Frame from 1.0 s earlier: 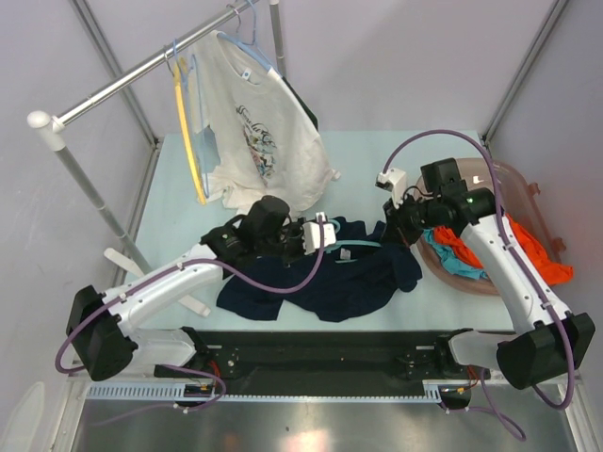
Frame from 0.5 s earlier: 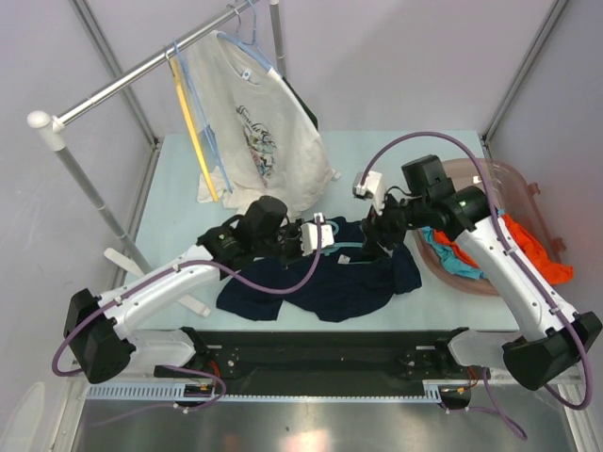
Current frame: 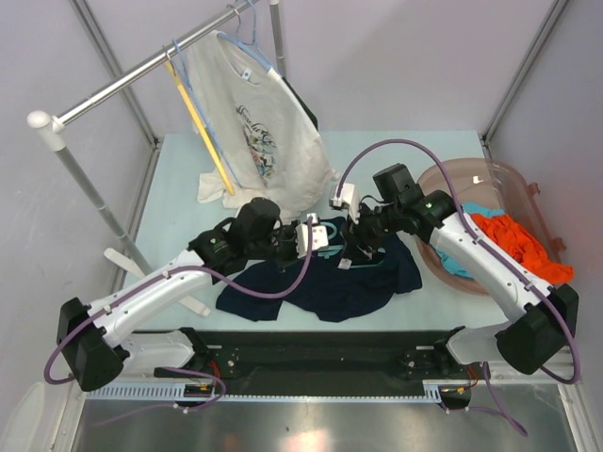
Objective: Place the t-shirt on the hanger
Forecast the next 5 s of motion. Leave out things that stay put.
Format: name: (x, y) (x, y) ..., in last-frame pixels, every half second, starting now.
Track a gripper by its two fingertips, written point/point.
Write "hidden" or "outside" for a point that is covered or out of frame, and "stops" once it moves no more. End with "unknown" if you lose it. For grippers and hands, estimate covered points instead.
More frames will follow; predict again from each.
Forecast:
navy t-shirt: (322, 273) (322, 273) (325, 270) (346, 238) (332, 218) (313, 198) (296, 188) (294, 190) stops
teal hanger: (336, 250) (337, 246) (346, 234) (350, 185) (324, 155) (300, 132) (286, 122) (281, 124) (287, 120) (280, 119) (262, 111)
yellow hanger: (199, 125) (196, 123) (199, 121) (201, 119) (202, 117) (202, 114) (200, 113) (200, 114) (199, 117) (196, 120) (195, 123)
robot's left gripper: (314, 253)/(315, 255) (305, 247)/(305, 250) (282, 235)/(289, 259) (278, 216)/(291, 244) (286, 197)/(302, 218) (300, 183)/(318, 197) (313, 172)/(329, 180) (321, 170)/(331, 172) (332, 165)/(333, 165) (329, 162)/(329, 161) (316, 140)/(317, 140)
robot's right gripper: (342, 255)/(345, 241) (350, 251)/(350, 250) (367, 241)/(368, 240) (372, 191)/(373, 190) (339, 169)/(340, 168) (316, 146)/(317, 145) (299, 141)/(300, 141) (293, 148)/(295, 147) (300, 140)/(301, 140) (290, 139)/(301, 132) (287, 127)/(318, 109)

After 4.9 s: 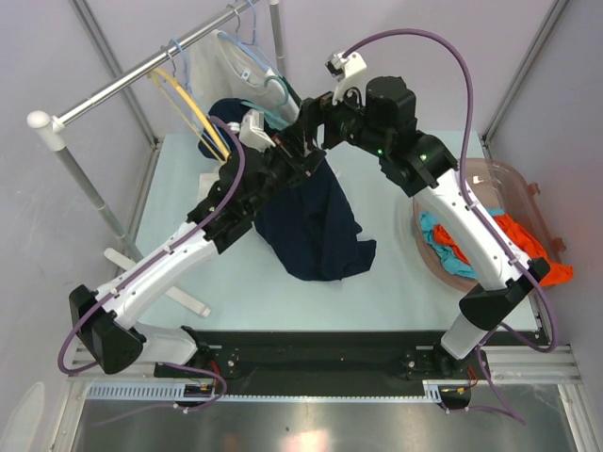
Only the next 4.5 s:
navy t-shirt: (294, 192) (280, 171) (271, 157) (265, 154) stops
teal hanger: (268, 120) (245, 82) (232, 57) (226, 49) (225, 54) (227, 62) (232, 67) stops
yellow hanger: (194, 122) (197, 124) (197, 125) (195, 123) (189, 125) (180, 128) (181, 129) (187, 130) (190, 128) (193, 126)
robot's left gripper: (321, 151)/(322, 151) (299, 107)/(300, 107) (288, 82)/(289, 82) (273, 71)/(274, 70) (272, 75)/(272, 74) (263, 82)/(273, 70) (244, 82)/(268, 77) (196, 82)/(240, 98) (149, 163)/(195, 179) (174, 233)/(210, 248)
robot's right gripper: (283, 131)/(313, 114) (323, 102)/(357, 86) (330, 107)/(364, 91) (330, 110)/(363, 95) (329, 114)/(362, 98) (330, 117)/(362, 100) (336, 122)/(368, 105) (373, 144)/(409, 128) (406, 199)/(442, 182) (418, 255)/(451, 233)

